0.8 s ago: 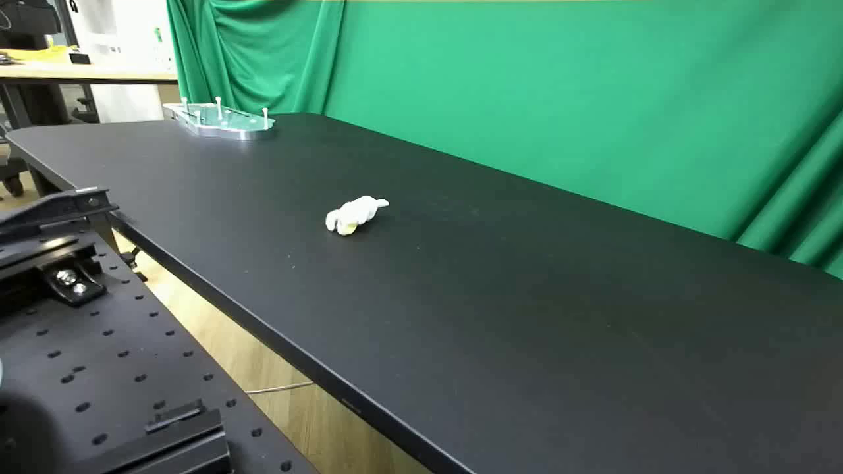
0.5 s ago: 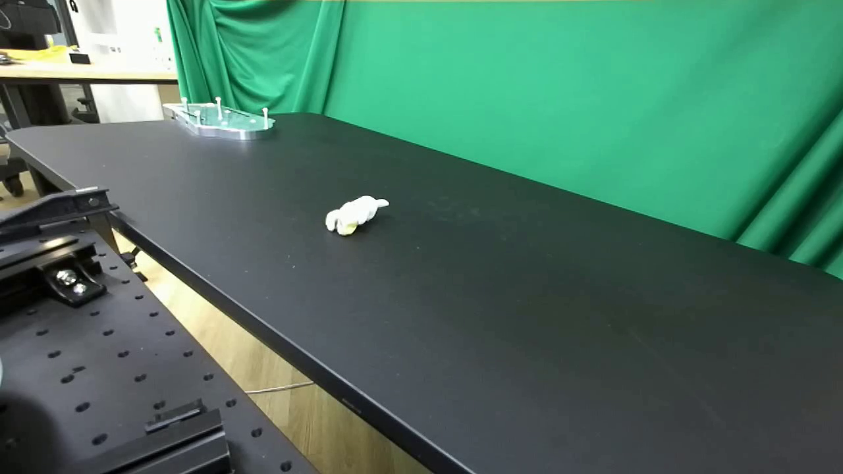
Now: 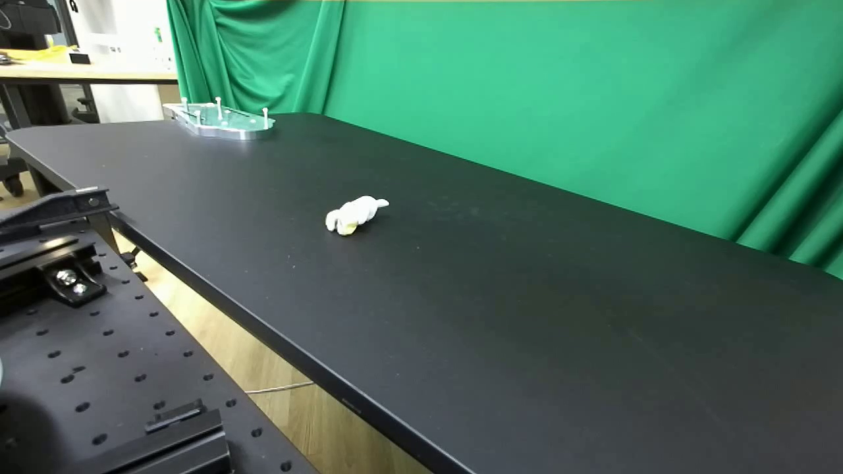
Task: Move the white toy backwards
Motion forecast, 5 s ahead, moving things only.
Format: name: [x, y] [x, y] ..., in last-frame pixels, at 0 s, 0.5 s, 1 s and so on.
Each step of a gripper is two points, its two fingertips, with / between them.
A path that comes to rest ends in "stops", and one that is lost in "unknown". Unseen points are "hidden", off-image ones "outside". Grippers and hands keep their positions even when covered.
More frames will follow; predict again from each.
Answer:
small white plush toy: [356, 215] [356, 215] [356, 215] [356, 215] [356, 215] [356, 215] [357, 215] [360, 215] [368, 196] [395, 174] [414, 177]
black robot gripper: outside outside outside [346, 89]/[423, 107] [341, 128]/[411, 146] [336, 167]/[399, 186] [337, 201]/[387, 218] [352, 216]/[376, 227] [361, 199]/[383, 208] [389, 178]/[410, 184] [406, 179]/[430, 186]

